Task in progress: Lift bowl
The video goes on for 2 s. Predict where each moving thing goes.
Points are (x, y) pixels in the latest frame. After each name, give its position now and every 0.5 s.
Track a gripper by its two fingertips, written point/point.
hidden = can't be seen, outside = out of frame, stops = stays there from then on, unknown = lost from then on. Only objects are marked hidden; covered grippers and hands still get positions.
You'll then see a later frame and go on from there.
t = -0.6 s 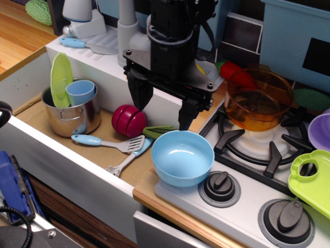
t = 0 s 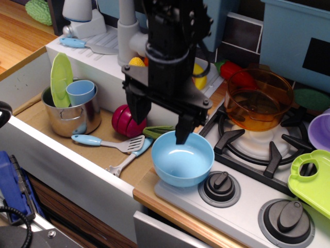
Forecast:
light blue bowl: (183, 159) (181, 159) (171, 158) (173, 161) (179, 147)
black robot gripper: (139, 125)/(179, 144) (134, 147)/(171, 165) (134, 164)/(158, 173) (141, 159)/(150, 164) (144, 138)/(152, 142)

